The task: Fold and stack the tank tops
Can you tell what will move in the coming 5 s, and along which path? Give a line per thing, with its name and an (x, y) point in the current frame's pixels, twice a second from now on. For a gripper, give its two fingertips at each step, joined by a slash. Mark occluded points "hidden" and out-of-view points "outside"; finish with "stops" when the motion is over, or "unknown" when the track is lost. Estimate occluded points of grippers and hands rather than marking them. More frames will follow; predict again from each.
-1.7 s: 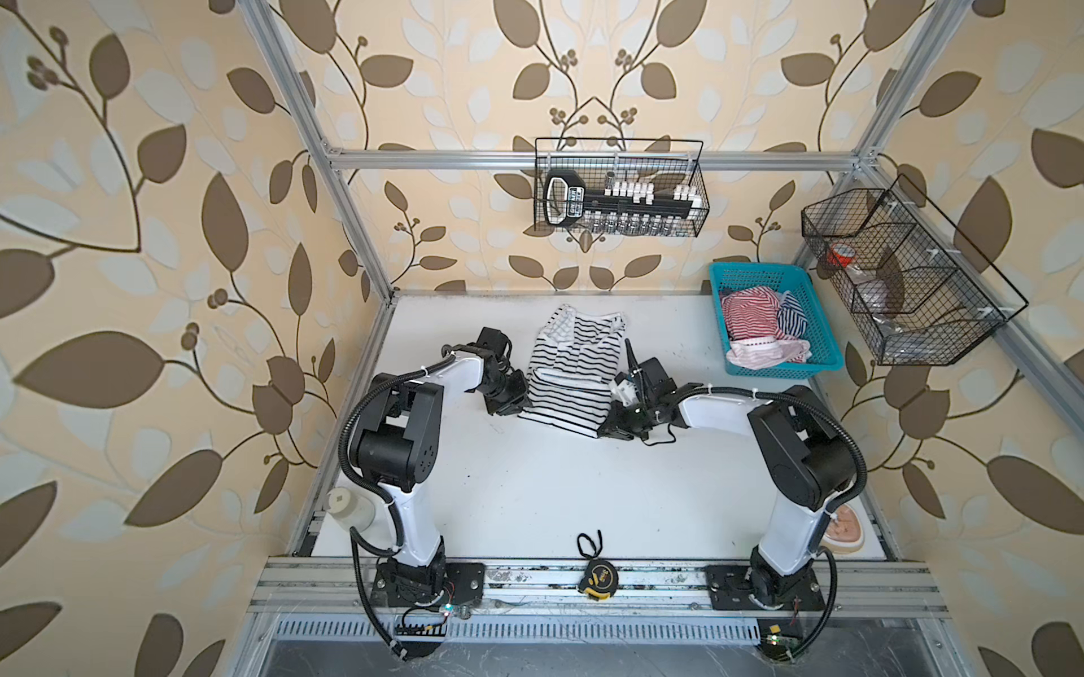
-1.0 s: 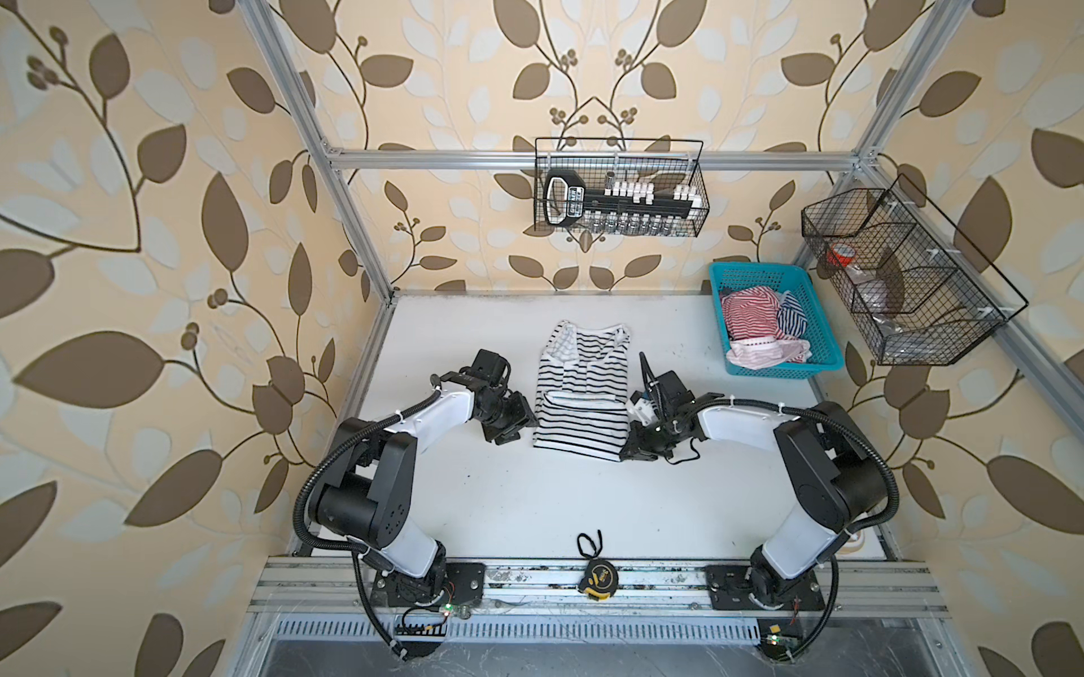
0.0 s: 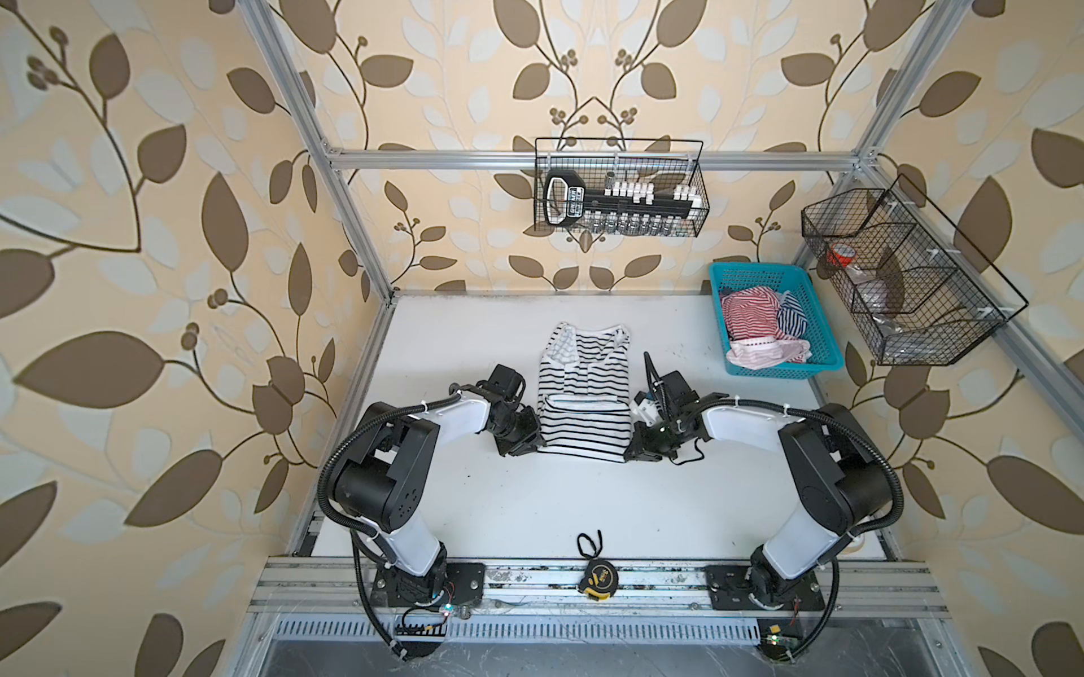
robot's left gripper: (537, 449)/(545, 444) (542, 450)/(548, 446) (544, 462)/(544, 462) (541, 466)/(541, 466) (545, 431)/(545, 431) (550, 395)/(550, 395) (549, 377)/(549, 377) (550, 364)/(550, 364) (547, 358)/(554, 352) (537, 325)/(553, 312) (574, 365)/(577, 364)
robot's right gripper: (625, 457)/(625, 457) (625, 456)/(625, 456) (627, 466)/(627, 466) (635, 478)/(635, 478) (638, 439)/(638, 439) (630, 405)/(630, 405) (625, 387)/(625, 387) (624, 377)/(625, 377) (618, 362)/(625, 367) (625, 341)/(635, 347) (611, 375)/(611, 375)

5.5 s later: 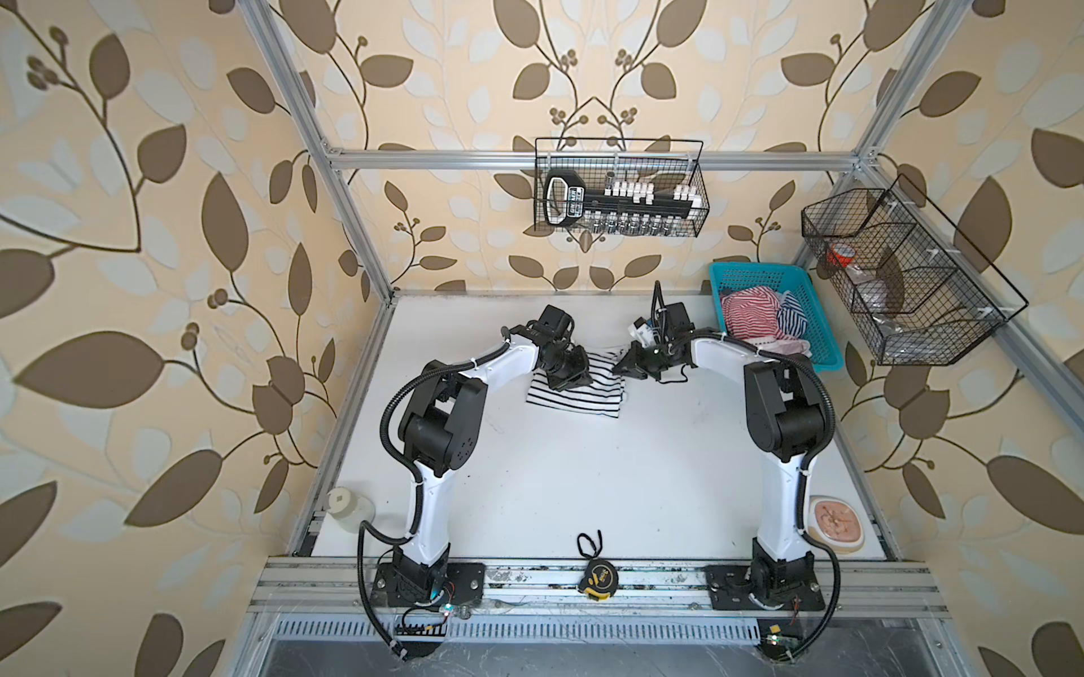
black-and-white striped tank top: (578, 379) (578, 377) (578, 377) (578, 377) (579, 376) (579, 376) (579, 376) (588, 376) (580, 370) (522, 353) (472, 344)
robot's left gripper: (591, 381)/(593, 380) (590, 390)/(593, 389) (595, 354)/(598, 353) (581, 367)/(585, 365) (564, 349)/(581, 341) (520, 357)/(542, 348) (532, 369)/(553, 359) (552, 374)/(571, 366) (557, 367)/(557, 367) (489, 346)/(489, 345) (440, 339)/(441, 339)
robot's right gripper: (613, 370)/(614, 370) (617, 365)/(617, 365) (609, 370)/(611, 371) (614, 402)/(615, 403) (623, 411)/(624, 412) (635, 393)/(638, 394) (649, 399)/(652, 401) (650, 399)/(653, 401) (655, 404)/(658, 406) stops

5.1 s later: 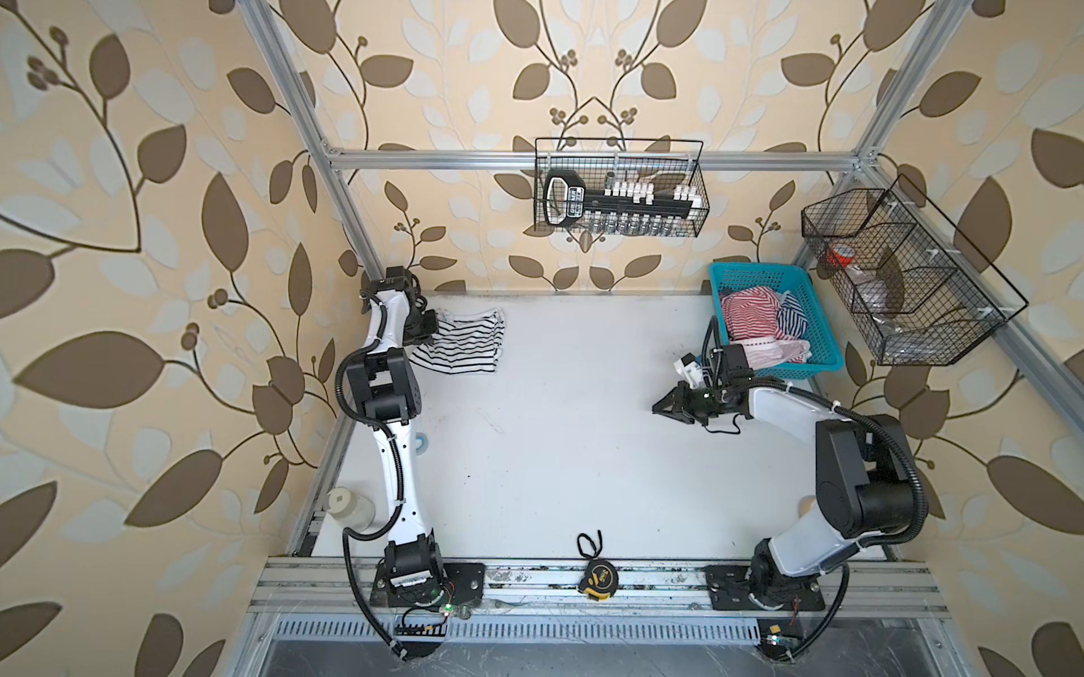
robot's left gripper: (429, 337)/(430, 337) (420, 334)/(420, 334) (407, 333)/(424, 329) (395, 327)/(417, 317) (435, 346)/(453, 333) (435, 333)/(453, 319) (434, 338)/(454, 328) (429, 337)/(450, 330) (426, 340)/(452, 334) (424, 341)/(454, 329) (462, 342)/(489, 329)
robot's right gripper: (653, 408)/(656, 410) (654, 413)/(657, 415) (654, 413)/(657, 415) (655, 406)/(660, 409) (658, 409)/(662, 412) (659, 409)/(663, 412) (659, 411)/(663, 414) (659, 412)/(664, 414) (658, 412)/(663, 414) (653, 415)/(658, 418) (681, 368)/(692, 374)

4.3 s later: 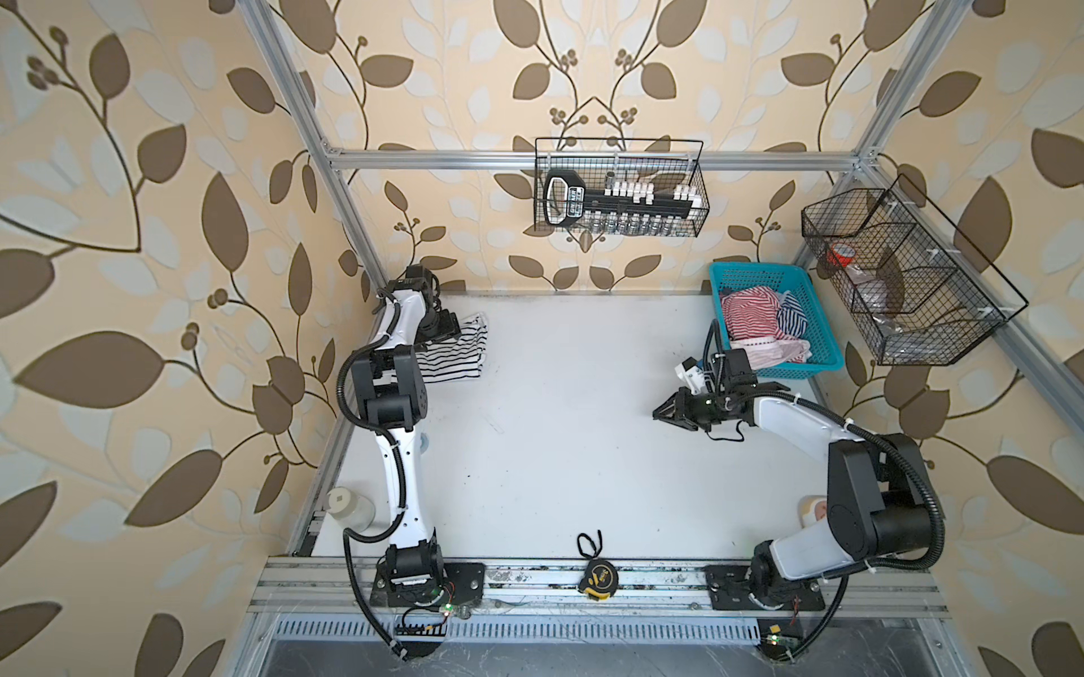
red-and-white striped tank top: (759, 330) (759, 330) (759, 330) (759, 330) (757, 327) (758, 328) (759, 328) (760, 327) (731, 346) (693, 369) (655, 393)
robot's left gripper: (429, 343)/(458, 334) (434, 334)/(463, 320) (480, 352)/(504, 336) (504, 352)/(528, 338) (507, 354)/(530, 340) (508, 355)/(532, 341) (511, 358)/(534, 344) (511, 355)/(534, 341) (510, 352)/(534, 338) (502, 337)/(528, 323) (485, 326)/(513, 313)
robot's right gripper: (654, 414)/(658, 417) (663, 403)/(671, 407) (725, 340)/(739, 348) (743, 345)/(761, 355) (747, 346)/(748, 346) (729, 325)/(751, 334) (740, 346)/(753, 349) (755, 332)/(755, 332) (765, 266)/(766, 266) (711, 229)/(712, 229) (705, 240)/(705, 239)

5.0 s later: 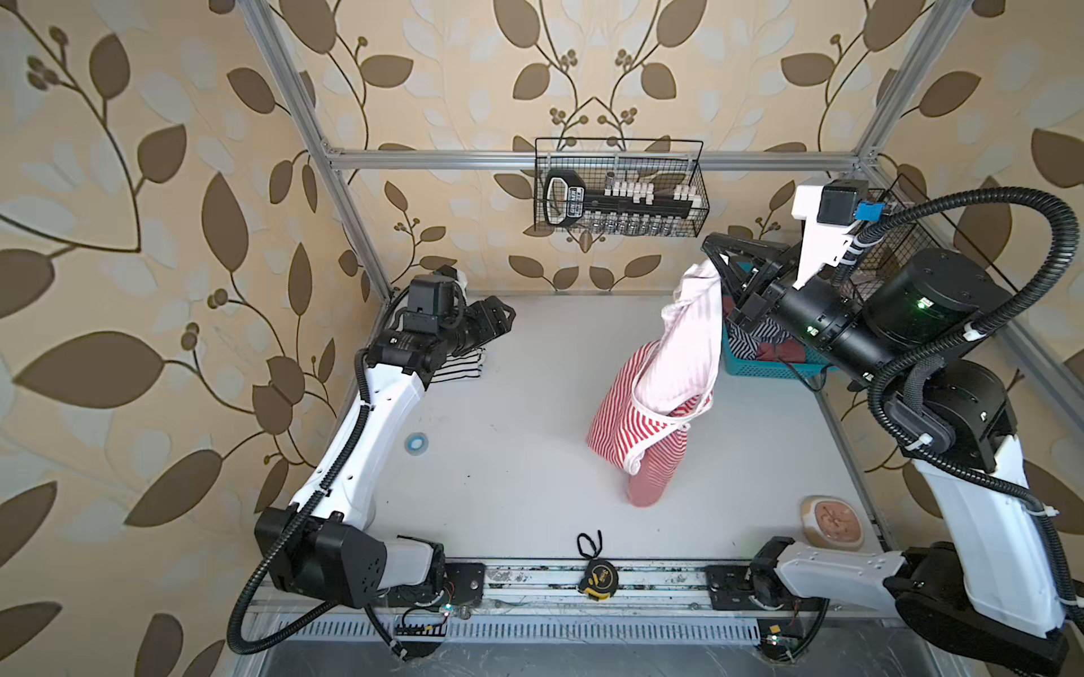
red-and-white striped tank top: (655, 393) (627, 385) (608, 388) stops
robot's left gripper: (485, 326)/(513, 313) (479, 333)/(508, 319) (483, 349)/(511, 337) (560, 408)/(584, 413) (584, 463)/(605, 475) (587, 464)/(609, 476) (590, 469)/(605, 477) (589, 476)/(604, 484) (592, 479)/(598, 483) (600, 453)/(601, 453) (535, 431)/(535, 431)
robot's right gripper: (705, 240)/(705, 239) (637, 268)/(637, 268) (601, 255)/(626, 256) (634, 331)/(648, 330) (647, 423)/(668, 423) (632, 430)/(652, 431) (630, 435)/(644, 437) (630, 437)/(640, 439) (634, 439)/(635, 439) (645, 438)/(645, 438) (672, 423)/(672, 423)

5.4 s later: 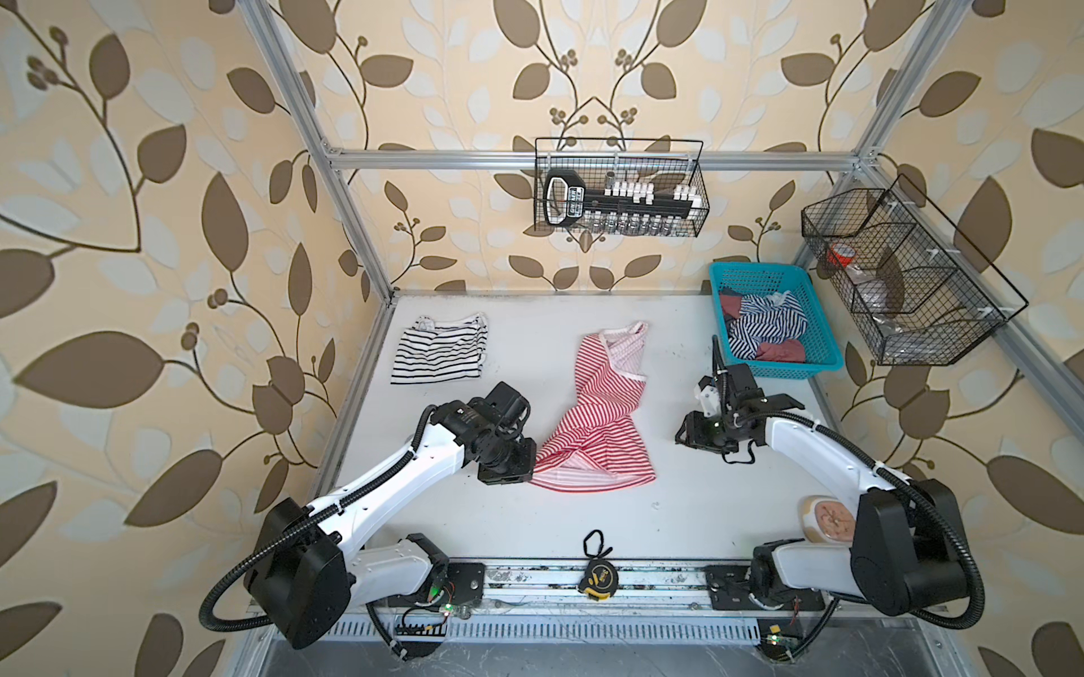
red-and-white striped tank top: (601, 416) (605, 421) (603, 421) (603, 415) (603, 408) (616, 379) (605, 379) (616, 330) (607, 328) (602, 307) (600, 316)
robot's left gripper: (530, 477)/(530, 477) (544, 482)/(544, 482) (542, 484)/(542, 484) (542, 484)/(542, 484) (526, 449)/(526, 449) (491, 352)/(491, 352) (486, 329)/(486, 329) (485, 280)/(485, 280) (498, 297)/(498, 297) (493, 211)/(493, 211) (502, 350)/(502, 350)
robot's right gripper: (676, 440)/(693, 443) (619, 433)/(635, 429) (602, 462)/(618, 456) (605, 466)/(616, 462) (644, 417)/(644, 417) (730, 337)/(731, 337) (742, 317)/(742, 317) (756, 271)/(756, 271) (729, 286)/(730, 286) (742, 196)/(742, 196) (696, 343)/(697, 343)

